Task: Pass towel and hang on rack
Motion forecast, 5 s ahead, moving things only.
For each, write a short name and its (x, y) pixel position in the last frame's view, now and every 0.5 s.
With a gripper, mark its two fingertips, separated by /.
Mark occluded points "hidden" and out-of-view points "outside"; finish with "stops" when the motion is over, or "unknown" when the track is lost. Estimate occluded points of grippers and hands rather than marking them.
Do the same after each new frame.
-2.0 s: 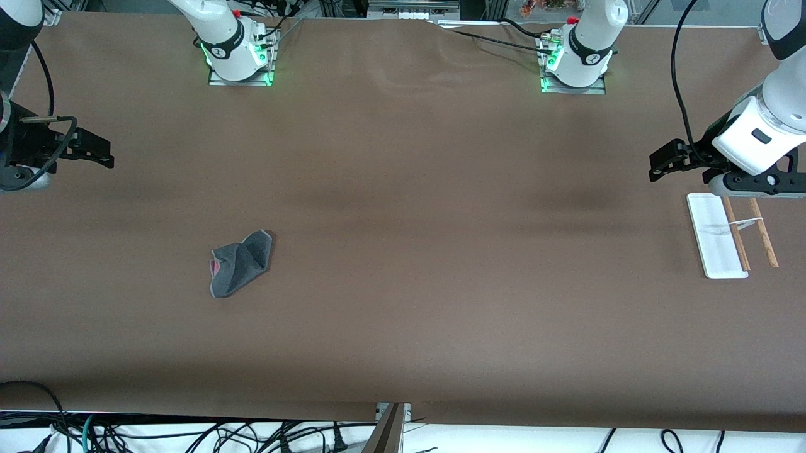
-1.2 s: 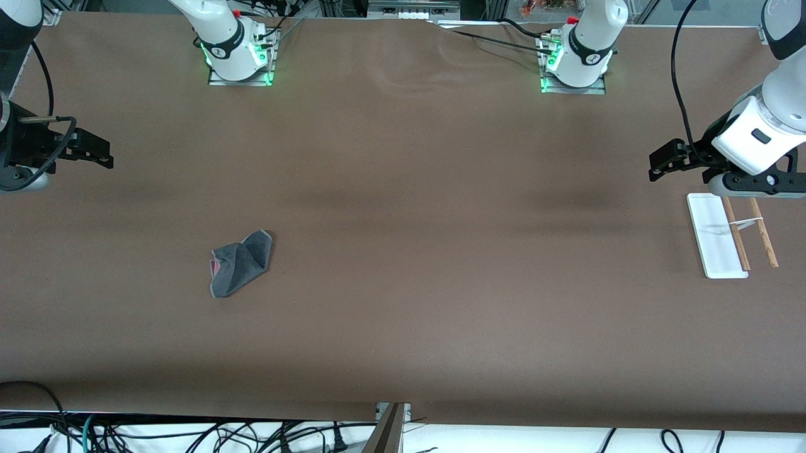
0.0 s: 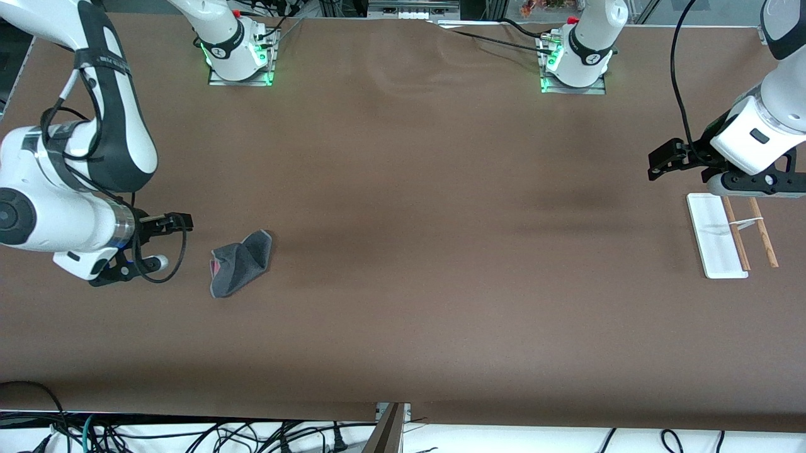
grey and pink towel: (241, 263) (241, 263) (241, 263) (241, 263) (241, 263) (242, 260) (254, 258) (331, 252) (390, 223) (416, 218) (427, 208)
robot's left gripper: (651, 175)/(700, 177) (651, 175)/(700, 177) (651, 174)/(700, 176) (651, 174)/(700, 176) (651, 174)/(700, 176) (651, 174)/(700, 176) (651, 174)/(700, 176) (652, 174)/(701, 176) (641, 172)/(688, 180) (586, 178)/(620, 200) (533, 184)/(551, 217)
robot's right gripper: (146, 236)/(186, 226) (170, 255)/(205, 239) (192, 266)/(221, 244) (200, 260)/(226, 239) (212, 255)/(223, 245) (225, 247)/(226, 247) (235, 249)/(235, 248) (316, 221)/(317, 221) (396, 196)/(396, 196) (417, 192)/(418, 192) (436, 178)/(436, 178)

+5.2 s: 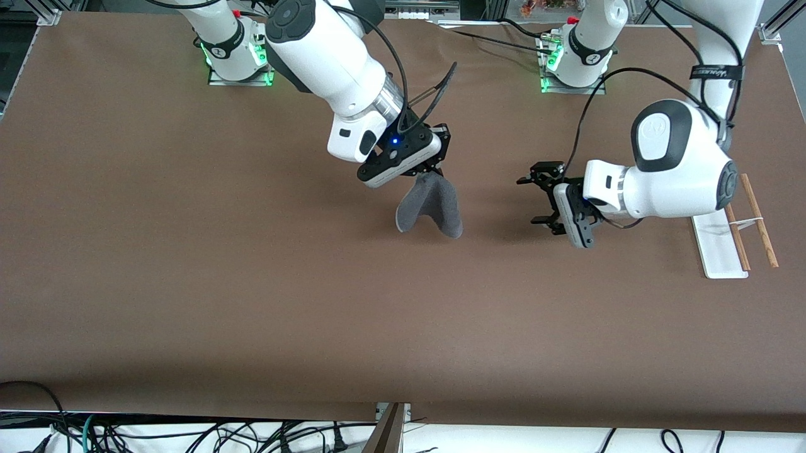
grey and pink towel: (431, 204) (437, 201) (438, 201) (436, 200) (435, 200) (433, 199) (432, 199) (433, 198) (434, 202) (462, 210) (491, 217)
robot's left gripper: (518, 182)/(530, 218) (487, 188)/(493, 227) (469, 196)/(472, 235) (455, 194)/(459, 232) (456, 199)/(460, 236) (451, 202)/(455, 241) (441, 199)/(441, 222) (440, 210)/(440, 211) (441, 211)/(441, 212) (446, 213)/(446, 214) (494, 219)/(494, 220)
robot's right gripper: (438, 176)/(439, 176) (448, 171)/(449, 171) (449, 171)/(450, 171) (449, 171)/(450, 171) (448, 172)/(449, 172) (447, 173)/(448, 172) (447, 173)/(448, 173) (447, 174)/(448, 173) (436, 181)/(450, 173) (398, 200)/(441, 180) (330, 229)/(372, 213)

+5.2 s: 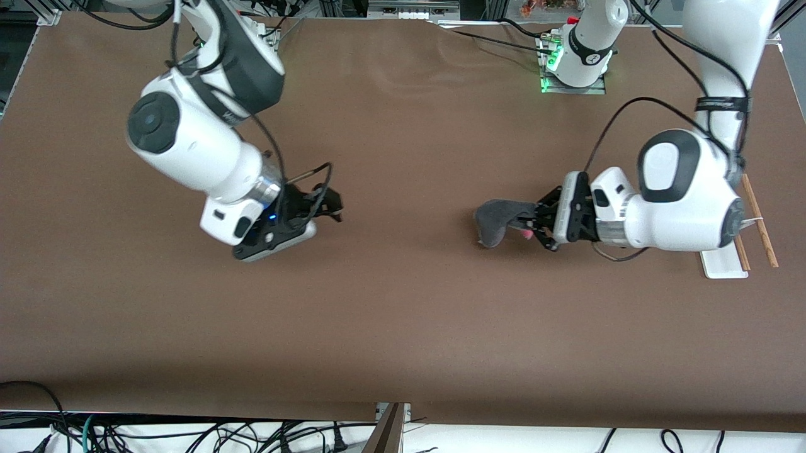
grey and pink towel: (501, 220) (598, 233) (678, 238) (731, 232) (742, 232) stops
robot's left gripper: (523, 217)/(523, 219) (623, 229)/(623, 231) (708, 232)/(708, 233) (764, 217)/(765, 219) (782, 216)/(783, 217) (790, 217)/(791, 217) (785, 218)/(787, 221) (780, 217)/(782, 222) (776, 207)/(789, 234) outside (781, 197)/outside
robot's right gripper: (294, 236)/(334, 219) (170, 231)/(219, 221) (92, 204)/(144, 202) (44, 172)/(99, 170) (38, 157)/(92, 157) (39, 158)/(94, 155) (47, 159)/(101, 155) stops

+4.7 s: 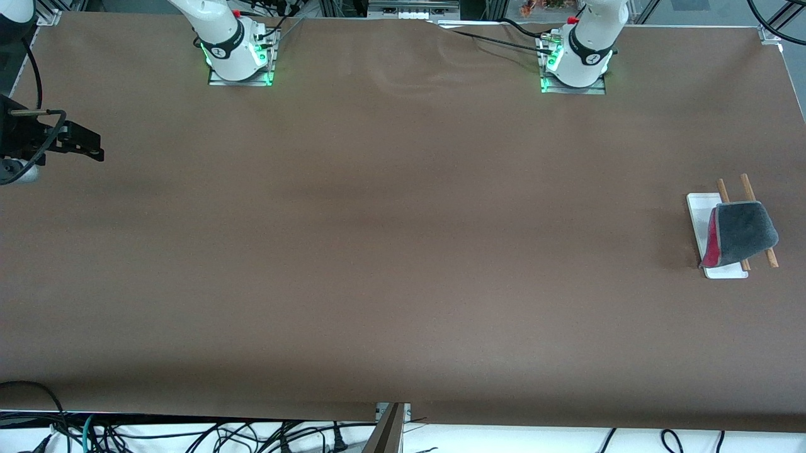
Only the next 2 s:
robot's left gripper: outside (737, 201)/(771, 230) (697, 189)/(740, 209) (671, 189)/(722, 194) (672, 176)/(721, 177)

